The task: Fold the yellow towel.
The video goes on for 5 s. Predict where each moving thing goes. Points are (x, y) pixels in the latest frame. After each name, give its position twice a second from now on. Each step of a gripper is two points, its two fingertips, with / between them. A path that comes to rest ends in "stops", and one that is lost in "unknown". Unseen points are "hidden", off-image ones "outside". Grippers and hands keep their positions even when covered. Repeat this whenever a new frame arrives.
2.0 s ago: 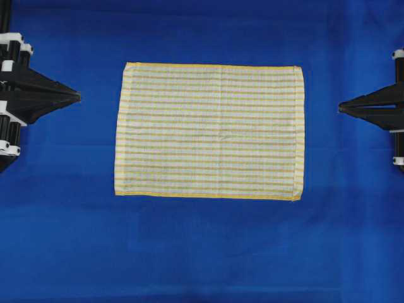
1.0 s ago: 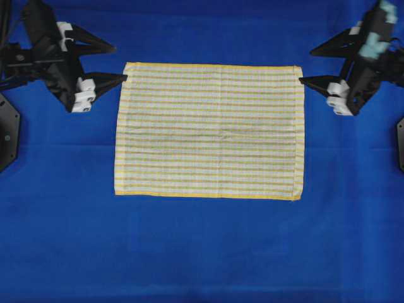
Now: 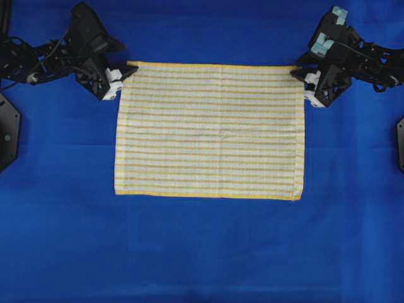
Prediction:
yellow striped towel: (211, 131) (211, 131) (212, 123) (212, 130) (212, 140) (211, 151) (211, 154) stops
robot's left gripper: (123, 50)/(135, 71) (131, 66)/(133, 70) (131, 55)/(133, 59) (131, 51)/(133, 55) (130, 88)/(131, 92) (123, 142)/(123, 146) (125, 168)/(125, 172) (126, 164)/(126, 171) (127, 142)/(128, 169) (129, 112)/(133, 138) (126, 112)/(131, 138)
robot's right gripper: (291, 73)/(301, 58) (292, 69)/(295, 65) (292, 54)/(296, 49) (294, 53)/(298, 49) (299, 83)/(303, 78) (297, 126)/(300, 121) (298, 152)/(299, 146) (293, 157)/(294, 152) (289, 169)/(296, 136) (287, 131)/(301, 103) (286, 132)/(300, 105)

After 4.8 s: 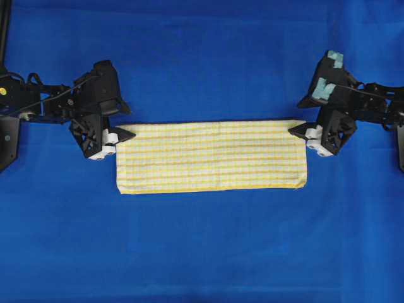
yellow striped towel: (211, 157) (211, 156) (213, 157) (212, 141) (219, 126) (233, 111) (248, 102) (247, 99) (237, 99) (229, 102) (221, 104)
robot's left gripper: (129, 111)/(133, 137) (127, 119)/(130, 134) (130, 133)/(130, 136) (127, 123)/(127, 126) (144, 145)/(144, 148) (202, 186)/(201, 190) (263, 192)/(262, 196) (262, 188)/(262, 192) (232, 182)/(232, 186) (218, 182)/(218, 186) (219, 177)/(215, 206)
robot's right gripper: (287, 130)/(301, 103) (289, 129)/(298, 112) (292, 126)/(295, 121) (296, 117)/(298, 112) (284, 87)/(286, 81) (262, 19)/(265, 14) (250, 4)/outside (249, 1)/outside (225, 1)/outside (216, 6)/(219, 1) (205, 23)/outside

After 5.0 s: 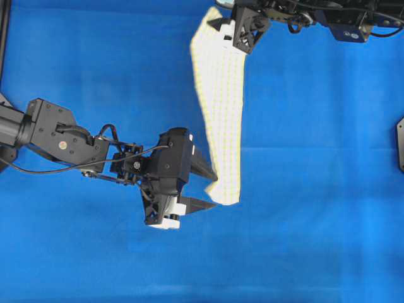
yellow striped towel: (221, 104) (214, 109) (207, 114) (207, 114) (207, 114) (207, 114) (207, 114) (207, 115) (208, 110) (210, 101) (211, 106)
robot's left gripper: (218, 178)/(215, 206) (203, 169)/(198, 205) (163, 146)/(160, 182) (142, 94)/(145, 128) (152, 47)/(164, 83) (172, 9)/(191, 40) (178, 12)/(196, 38) (190, 32)/(192, 34) (189, 24)/(191, 27) (190, 12)/(192, 15) (192, 29)/(194, 32)
robot's right gripper: (205, 23)/outside (206, 28)/outside (246, 46)/(260, 13) (274, 71)/(289, 39) (255, 53)/(273, 24) (237, 40)/(256, 15) (233, 37)/(252, 14) (236, 37)/(239, 33) (236, 27)/(240, 23) (236, 20)/(239, 16) (238, 30)/(241, 26)

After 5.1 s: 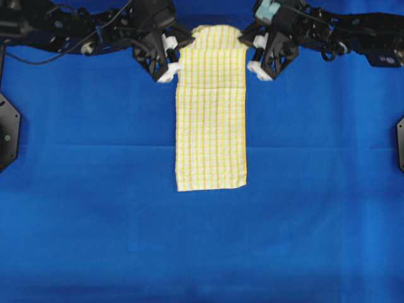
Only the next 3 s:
yellow striped towel: (211, 108) (211, 126) (211, 138) (211, 142) stops
robot's left gripper: (193, 36)/(194, 40) (185, 100)/(186, 104) (187, 145)/(187, 149) (184, 161)/(184, 165) (182, 169)/(182, 173) (182, 163)/(181, 175) (173, 149)/(172, 177)
robot's right gripper: (238, 39)/(242, 35) (242, 89)/(244, 84) (240, 122)/(242, 117) (238, 141)/(240, 136) (237, 152)/(239, 146) (237, 157)/(239, 149) (232, 168)/(238, 135)

